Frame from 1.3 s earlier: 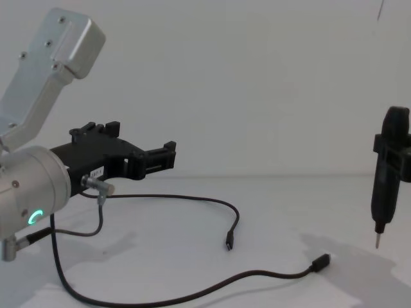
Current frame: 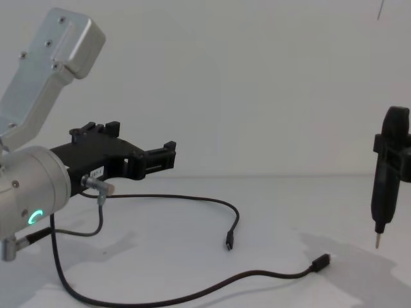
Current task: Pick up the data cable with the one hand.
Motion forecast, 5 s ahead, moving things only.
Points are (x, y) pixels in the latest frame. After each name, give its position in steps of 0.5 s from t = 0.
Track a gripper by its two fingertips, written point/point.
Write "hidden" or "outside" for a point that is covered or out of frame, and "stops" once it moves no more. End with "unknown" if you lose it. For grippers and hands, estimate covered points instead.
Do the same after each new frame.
left gripper: (171, 155)/(114, 130) (172, 155)/(115, 130) (185, 164)/(132, 140) (210, 192)/(162, 167) (236, 226)/(189, 199) (250, 244)/(204, 215) (266, 258)/(220, 227) (274, 280)/(229, 246) (266, 279)/(238, 257) (257, 278)/(247, 268) (253, 275)/(247, 268)

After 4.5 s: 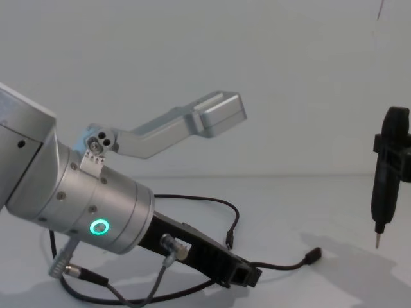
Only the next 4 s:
black data cable: (175, 248) (173, 246) (171, 244) (170, 230) (167, 219) (165, 213) stops
black voltage tester pen: (389, 170) (389, 170) (387, 164) (375, 114) (376, 68) (364, 67) (353, 79) (348, 88) (347, 92)
left gripper: (257, 278)/(247, 268) (253, 275)/(247, 268) (250, 269)/(244, 262) (243, 231)/(237, 224) (238, 204)/(232, 197) (235, 193)/(230, 186) (234, 189)/(229, 182) stops
right gripper: (379, 145)/(388, 141) (379, 145)/(388, 141) (376, 139)/(385, 134) (368, 89)/(377, 86) (371, 40)/(380, 40) (361, 37)/(370, 38) (349, 48)/(358, 50) (345, 57)/(354, 59) (344, 61)/(353, 63)

